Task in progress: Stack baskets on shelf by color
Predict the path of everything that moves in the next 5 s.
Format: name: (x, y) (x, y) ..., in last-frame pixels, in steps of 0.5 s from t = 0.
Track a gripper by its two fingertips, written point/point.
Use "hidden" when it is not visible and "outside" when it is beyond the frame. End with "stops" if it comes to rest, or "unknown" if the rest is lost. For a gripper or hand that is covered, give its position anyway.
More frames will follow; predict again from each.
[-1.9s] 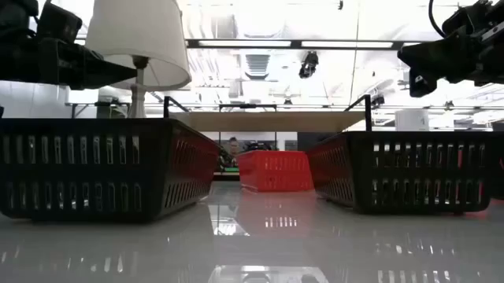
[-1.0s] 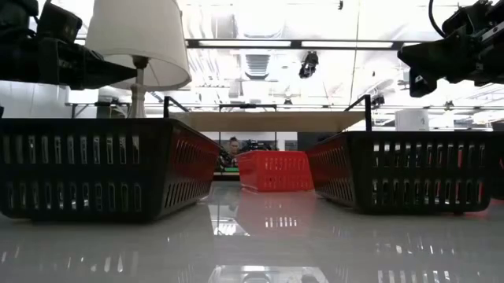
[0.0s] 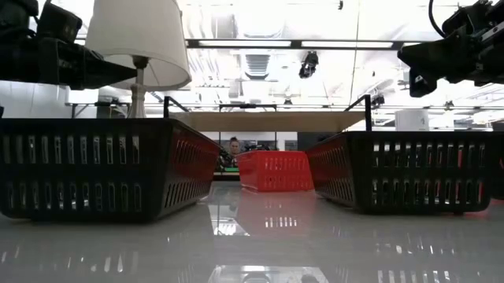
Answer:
robot's left gripper: (135, 70)/(135, 70) (135, 69)/(135, 69) outside outside outside outside stops
robot's right gripper: (395, 73)/(393, 75) (391, 75)/(389, 77) (383, 50)/(382, 52) (376, 64)/(375, 66) (367, 16)/(365, 18) (338, 13)/(337, 15) (288, 31)/(287, 32) (279, 81)/(279, 82) (286, 137)/(282, 131) (286, 163)/(282, 157) (282, 166)/(281, 165)

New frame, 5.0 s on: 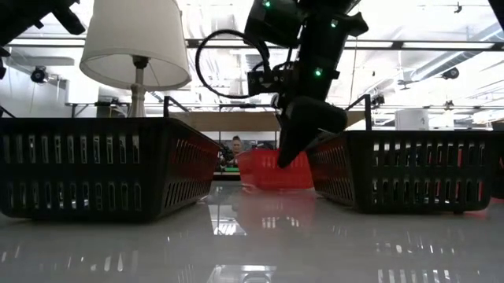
red plastic basket: (276, 169) (267, 114) (256, 72) (247, 65) (251, 84) (252, 94) (252, 98) (245, 99) (237, 99) (232, 99) (229, 99)
robot's right gripper: (282, 166)/(281, 165) (268, 118)/(268, 118) (244, 39)/(244, 39) (245, 65)/(245, 65) (245, 82)/(245, 82) (246, 90)/(247, 90) (244, 68)/(246, 69) (293, 91)/(293, 91) (262, 93)/(262, 93) (265, 87)/(265, 87) (256, 111)/(256, 111)

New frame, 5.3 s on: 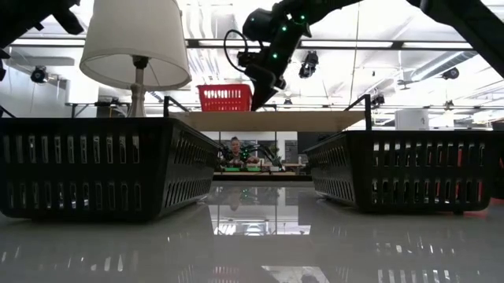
red plastic basket: (225, 100) (217, 100) (217, 100) (217, 100) (217, 100) (217, 100) (217, 100) (216, 100) (214, 100) stops
robot's right gripper: (253, 111)/(253, 111) (244, 104)/(244, 104) (250, 81)/(250, 81) (235, 67)/(235, 67) (198, 44)/(198, 44) (216, 67)/(216, 67) (251, 93)/(251, 93) (248, 100)/(248, 100) (241, 96)/(241, 96) (238, 94)/(238, 94) (216, 69)/(216, 69)

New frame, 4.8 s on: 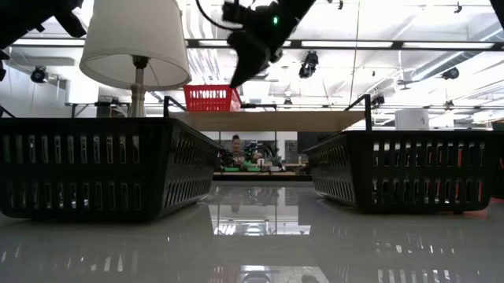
black plastic basket: (106, 169) (106, 169) (106, 169) (106, 169) (106, 166) (141, 108) (207, 37) (246, 46) (270, 61) (272, 83) (271, 95)
robot's right gripper: (231, 87)/(231, 87) (200, 27)/(200, 28) outside/(154, 19) (60, 113)/(103, 128) (69, 144)/(94, 149) (121, 68)/(121, 68) outside outside (267, 52)/(267, 52) (268, 81)/(268, 81) (267, 88)/(267, 88)

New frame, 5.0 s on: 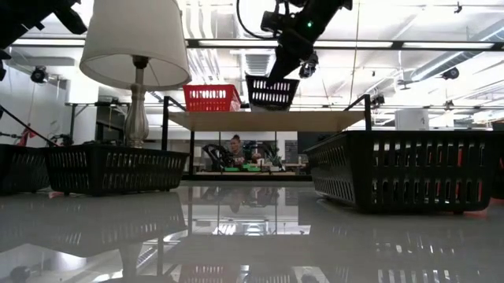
robot's right gripper: (267, 87)/(267, 87) (265, 95)/(265, 95) (264, 94)/(264, 94) (266, 95)/(266, 95) (265, 95)/(265, 95) (265, 95)/(265, 95) (264, 91)/(265, 90) (262, 58)/(262, 60) (278, 18)/(276, 24) (348, 25)/(339, 47) (417, 49)/(393, 81)

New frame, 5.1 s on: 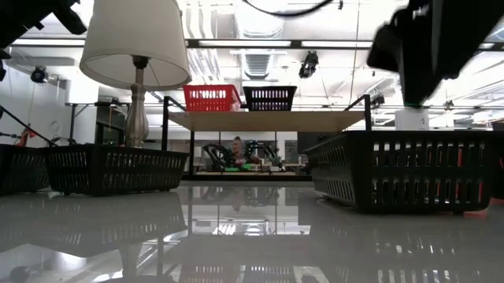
black plastic basket: (403, 171) (404, 171) (400, 154) (354, 82) (255, 2) (281, 22) (306, 42) (323, 67) (325, 87) (326, 93) (329, 96)
robot's right gripper: (442, 80)/(416, 108) (469, 194)/(438, 192) (450, 198)/(449, 198) (373, 38)/(372, 38) outside (289, 35)/(289, 35) (316, 43)/(316, 43) (332, 70)/(332, 70) (330, 87)/(330, 87) (335, 97)/(335, 97) (337, 99)/(336, 99)

